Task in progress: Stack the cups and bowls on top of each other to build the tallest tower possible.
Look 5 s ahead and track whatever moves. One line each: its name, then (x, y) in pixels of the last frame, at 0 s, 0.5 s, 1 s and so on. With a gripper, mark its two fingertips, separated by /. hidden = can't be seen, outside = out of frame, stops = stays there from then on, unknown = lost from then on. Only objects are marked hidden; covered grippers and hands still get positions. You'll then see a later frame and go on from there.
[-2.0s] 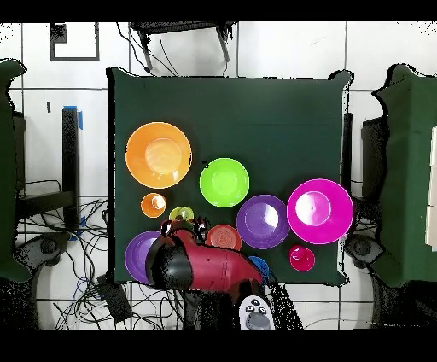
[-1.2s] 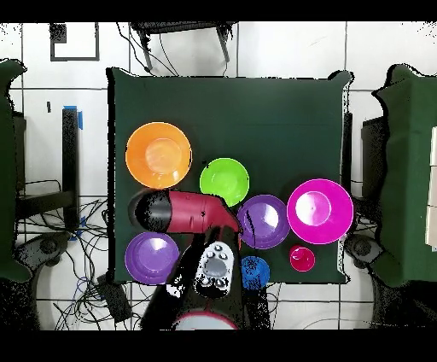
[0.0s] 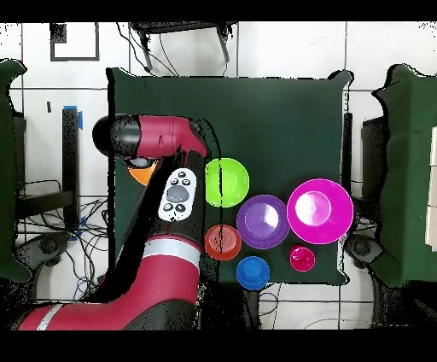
gripper: (157, 149)/(170, 152) (140, 139)/(153, 142) (125, 144)/(137, 148) (118, 150)/(131, 154) (121, 158)/(133, 161) (125, 157)/(137, 160) stops

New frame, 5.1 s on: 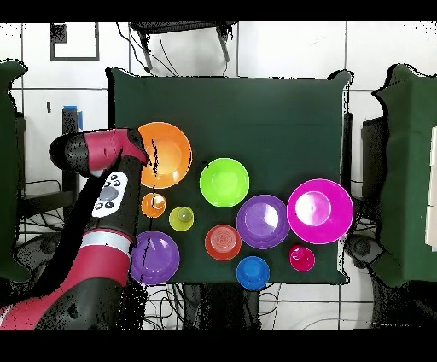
large orange bowl: (158, 155) (158, 155) (156, 154) (156, 153) (156, 151) (155, 149) (155, 148) (158, 149) (159, 148) (159, 145) (163, 143)
gripper: (124, 155)/(136, 158) (122, 151)/(134, 154) (127, 151)/(129, 152) (130, 146)/(130, 146) (129, 140)/(131, 141) (125, 139)/(137, 142) (126, 137)/(138, 141) (133, 137)/(134, 137) (133, 136)/(134, 136) (129, 134)/(130, 134) (141, 119)/(141, 119)

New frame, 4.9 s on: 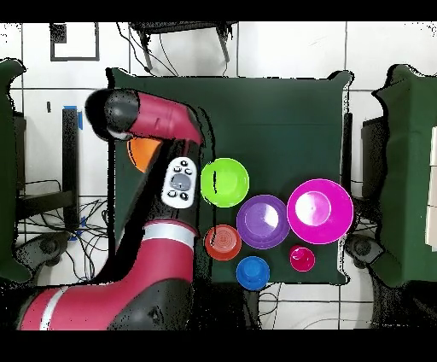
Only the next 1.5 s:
large orange bowl: (159, 143) (177, 145) (175, 183) (156, 194)
small orange cup: hidden (154, 205) (154, 205) (136, 214)
gripper: (138, 122)/(138, 122) (161, 120)/(161, 120) (165, 159)/(165, 159) (148, 174)/(148, 174)

